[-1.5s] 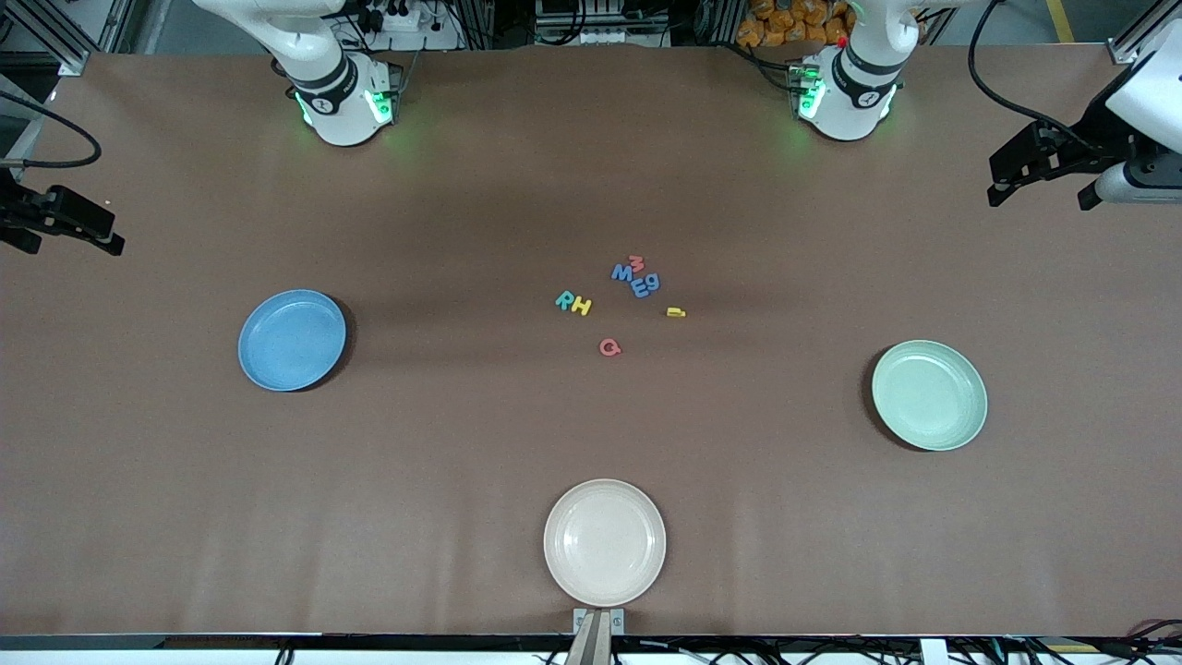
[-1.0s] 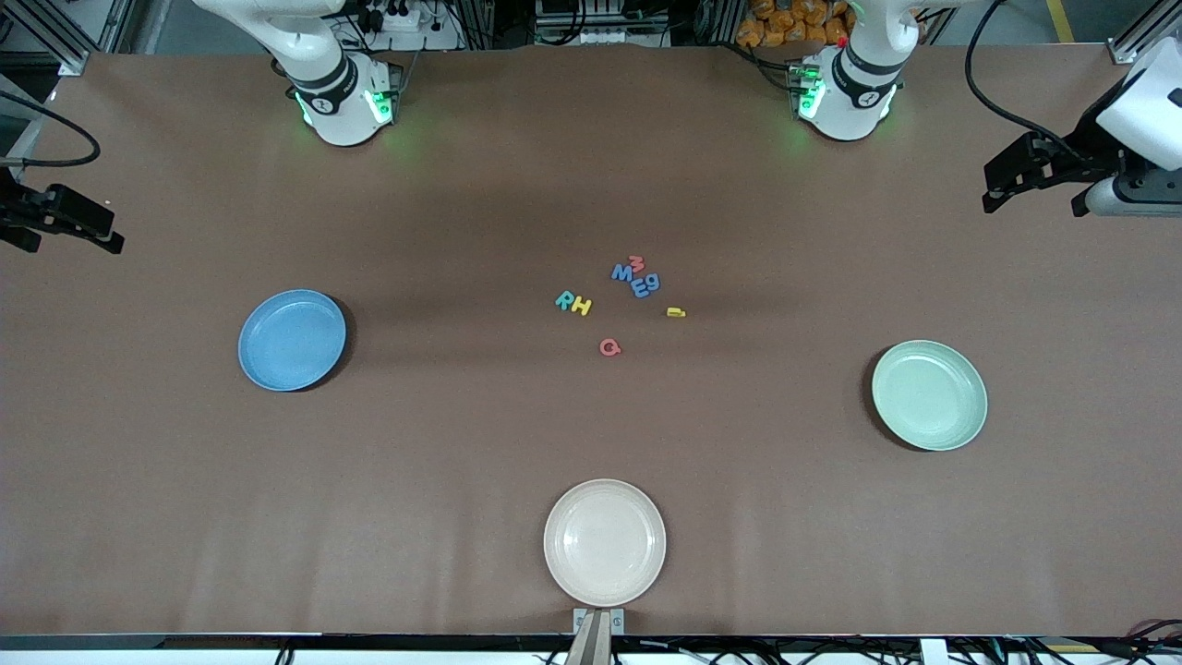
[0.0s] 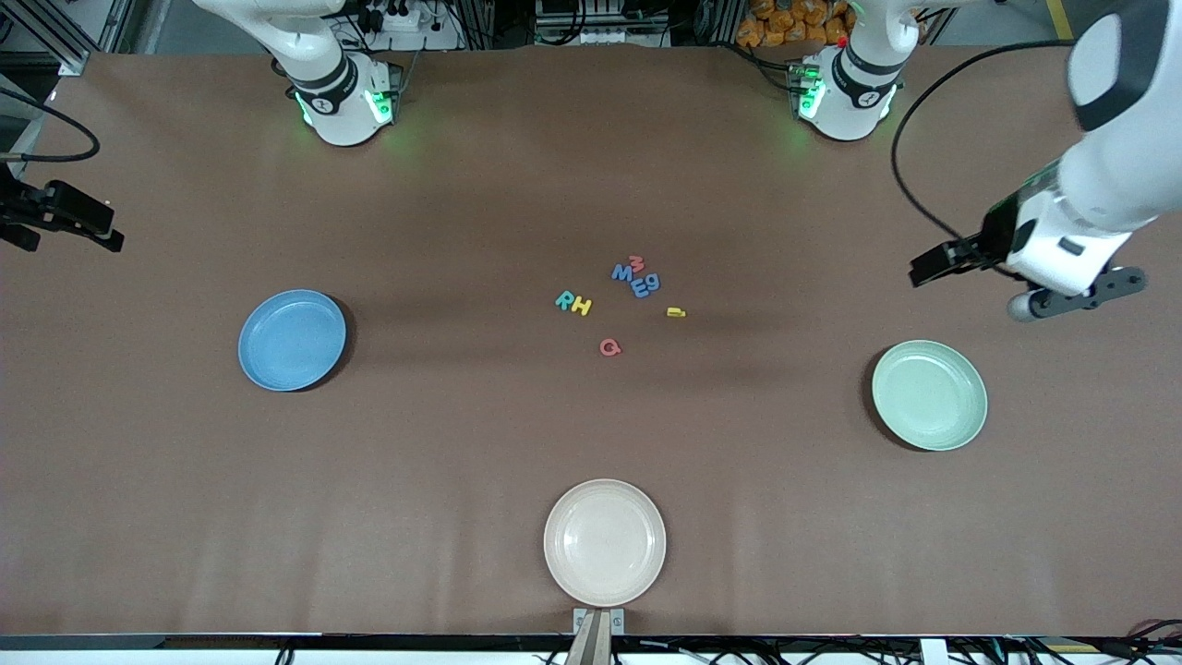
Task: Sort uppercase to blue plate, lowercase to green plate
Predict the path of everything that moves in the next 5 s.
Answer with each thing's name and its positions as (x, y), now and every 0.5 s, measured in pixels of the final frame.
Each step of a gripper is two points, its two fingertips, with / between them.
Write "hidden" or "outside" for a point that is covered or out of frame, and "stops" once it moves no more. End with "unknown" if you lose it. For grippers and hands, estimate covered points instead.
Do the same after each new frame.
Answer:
robot's left gripper: (914, 282)/(974, 265) (826, 315)/(873, 287) (776, 325)/(813, 292) (717, 346)/(740, 305) (683, 357)/(696, 313) (663, 346)/(676, 303) (660, 344)/(673, 302) (660, 344)/(673, 302) (661, 335)/(666, 318) (666, 333)/(667, 328) (744, 375)/(745, 370)
robot's right gripper: (43, 245)/(120, 245) (55, 246)/(131, 246) (57, 247)/(132, 246) (59, 248)/(134, 247) (60, 247)/(135, 246) (71, 249)/(144, 248) (165, 263)/(233, 262) (283, 285)/(344, 292) (387, 297)/(442, 309) (462, 302)/(512, 321) (525, 288)/(564, 317)

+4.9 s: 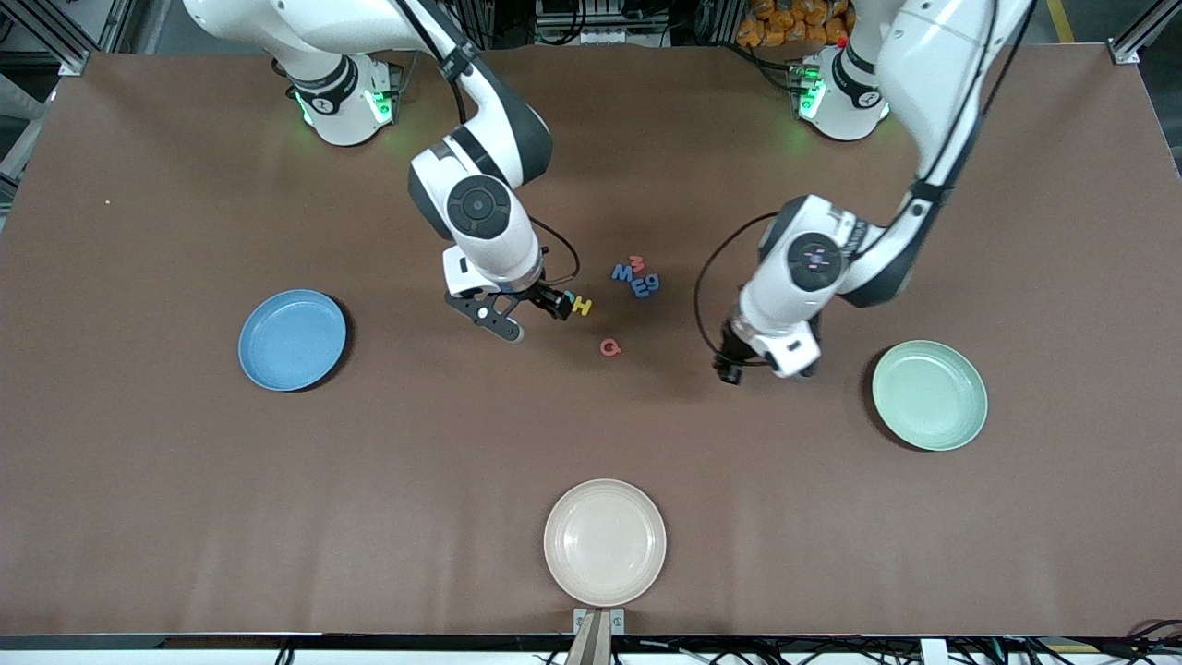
robot's left gripper: (719, 367)/(720, 362) (844, 392)/(844, 386) (930, 396)/(930, 390) (935, 411)/(939, 370) (926, 413)/(933, 366) (890, 411)/(902, 365) (864, 402)/(878, 357) (828, 388)/(846, 346) (778, 361)/(803, 321) (698, 306)/(726, 268) (640, 258)/(671, 225)
robot's right gripper: (513, 288)/(555, 314) (549, 290)/(581, 323) (567, 289)/(589, 317) (576, 289)/(597, 316) (576, 291)/(596, 317) (579, 298)/(594, 317) (582, 303)/(592, 315) (576, 305)/(585, 317) (526, 320)/(538, 331) (425, 337)/(442, 343) (303, 335)/(321, 337)

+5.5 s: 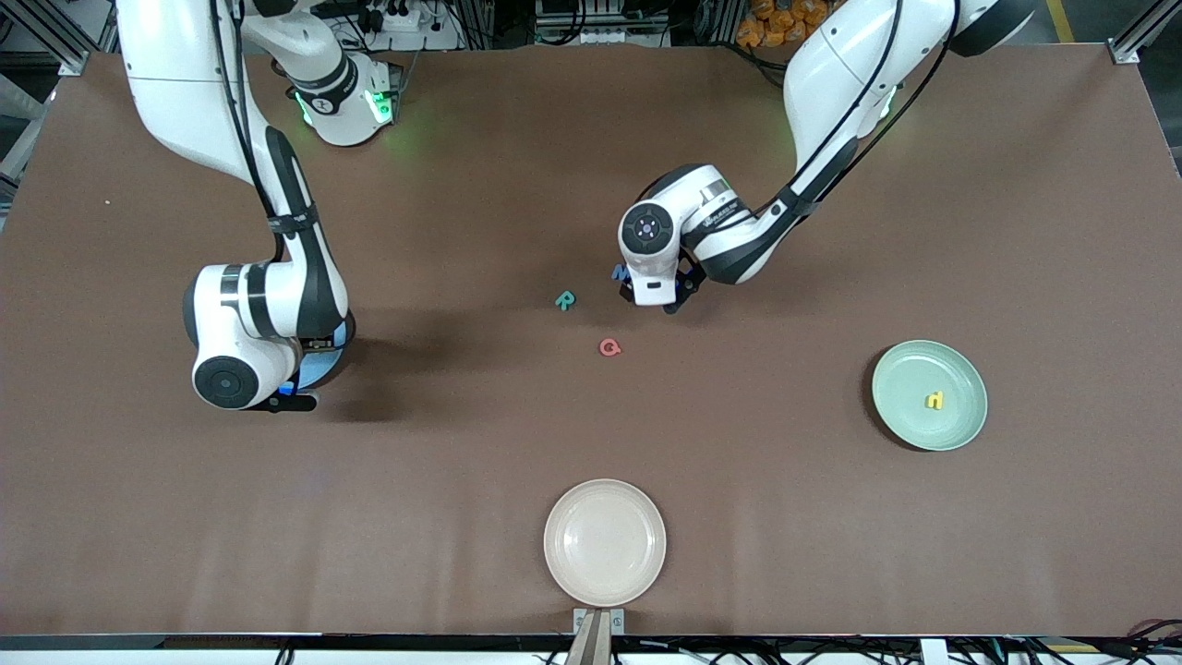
robot's left gripper: (639, 285)/(668, 251) (643, 321)/(670, 285) (643, 332)/(675, 298) (630, 345)/(665, 315) (632, 352)/(668, 324) (637, 364)/(674, 338) (626, 362)/(665, 339) (625, 363)/(665, 341) (630, 355)/(646, 347) (646, 354)/(657, 347) (765, 403)/(776, 392)
robot's right gripper: (283, 330)/(318, 331) (314, 328)/(355, 332) (385, 319)/(425, 328) (454, 312)/(490, 325) (497, 306)/(529, 320) (543, 286)/(571, 301) (545, 290)/(571, 305) (549, 291)/(573, 306) (553, 298)/(571, 309) (555, 301)/(566, 308) (508, 322)/(520, 327)

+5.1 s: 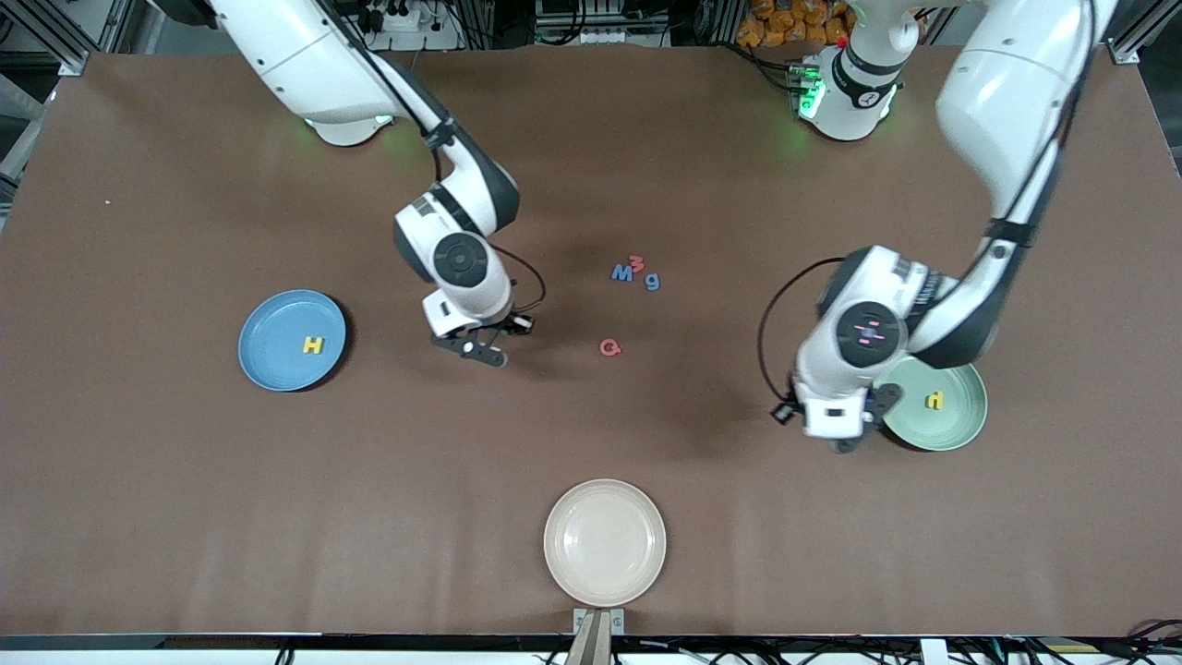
robot's left gripper: (788, 406)/(799, 396) (890, 406)/(901, 396) (907, 404)/(929, 387) (873, 398)/(914, 368) (779, 367)/(819, 340) (680, 294)/(721, 271) (649, 262)/(690, 245) (635, 265)/(678, 255) (637, 272)/(682, 269) stops
robot's right gripper: (493, 326)/(506, 330) (365, 351)/(380, 352) (280, 338)/(295, 336) (269, 326)/(300, 319) (311, 326)/(353, 320) (385, 315)/(429, 316) (448, 329)/(491, 331) (516, 325)/(558, 329) (550, 336)/(591, 340) (580, 335)/(620, 336) (587, 343)/(623, 343)

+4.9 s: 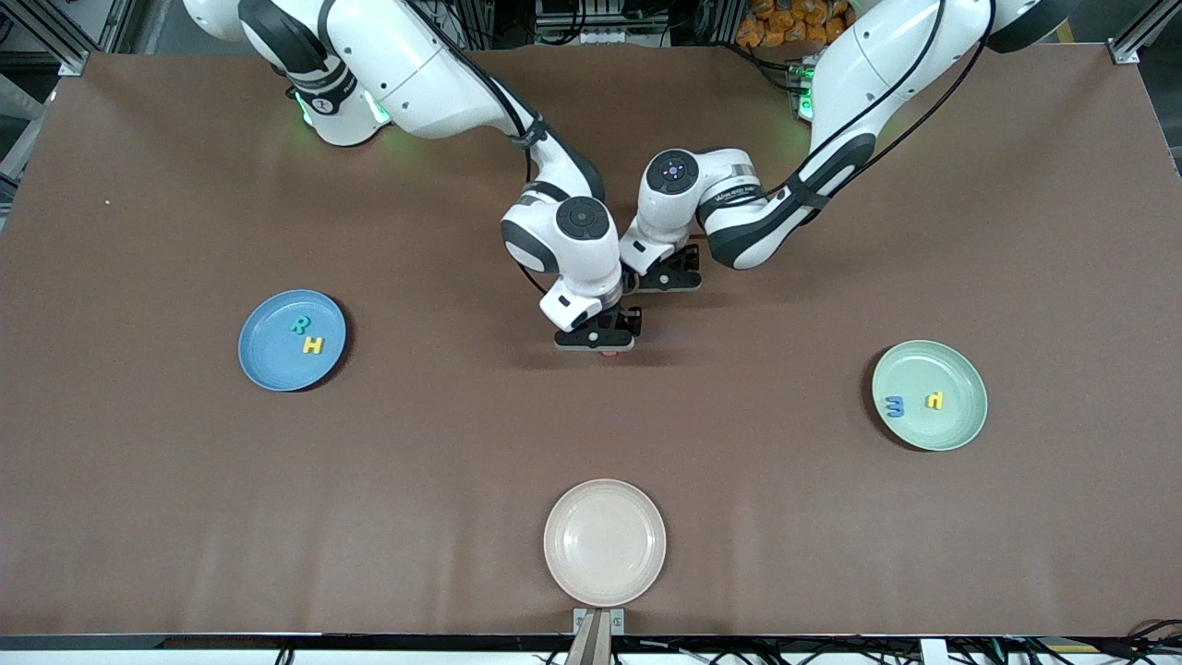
red uppercase Q: (609, 347) (609, 347) hidden hidden hidden (609, 349) (608, 355) (604, 365) (590, 382) hidden hidden
robot's right gripper: (585, 343)/(622, 343) (589, 344)/(621, 344) (594, 346)/(620, 346) (596, 348)/(623, 348) (597, 349)/(623, 349) (600, 351)/(621, 351) (598, 357)/(616, 356) (594, 363)/(612, 361) (578, 382)/(595, 379) (559, 392)/(576, 388) (514, 402)/(531, 395)

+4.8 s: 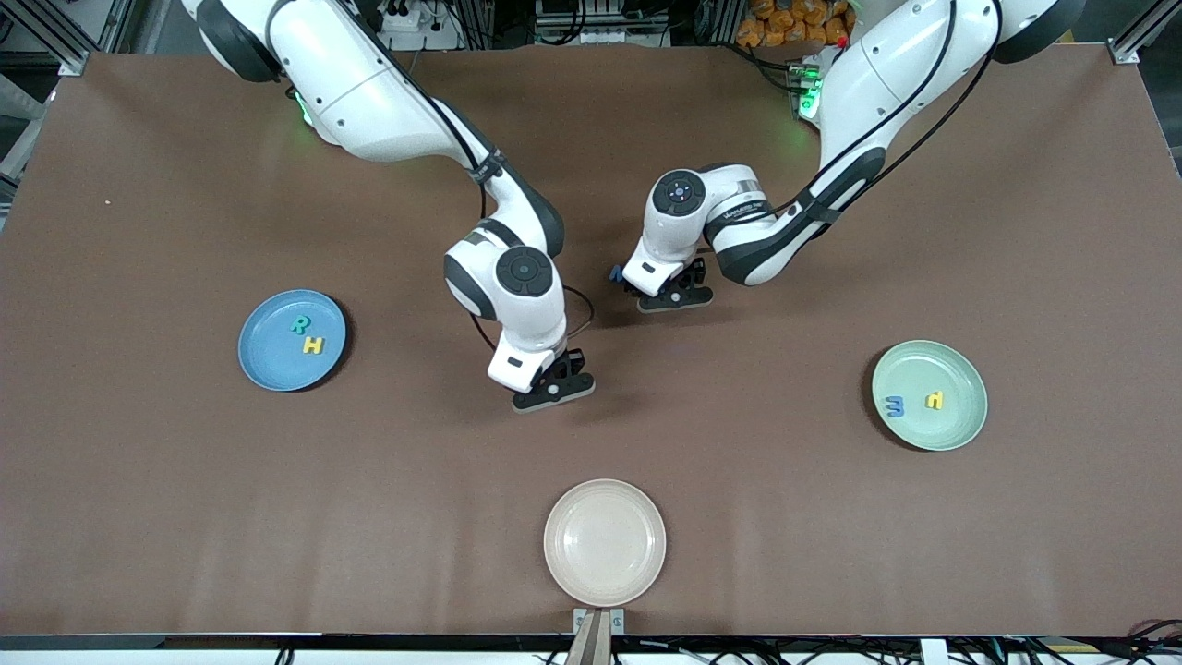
robot's left gripper: (639, 293)/(679, 287) (646, 290)/(660, 287) (672, 310)/(685, 306) (810, 373)/(822, 366) (914, 385)/(926, 378) (899, 386)/(932, 366) (802, 371)/(841, 345) (693, 319)/(732, 295) (648, 267)/(686, 245) (642, 267)/(680, 244) (623, 259)/(662, 238)
robot's right gripper: (537, 396)/(554, 390) (468, 411)/(485, 403) (379, 397)/(396, 388) (290, 365)/(306, 354) (266, 347)/(281, 335) (247, 358)/(285, 331) (297, 341)/(341, 320) (354, 322)/(403, 306) (396, 299)/(448, 289) (412, 286)/(465, 282) (413, 285)/(465, 281)

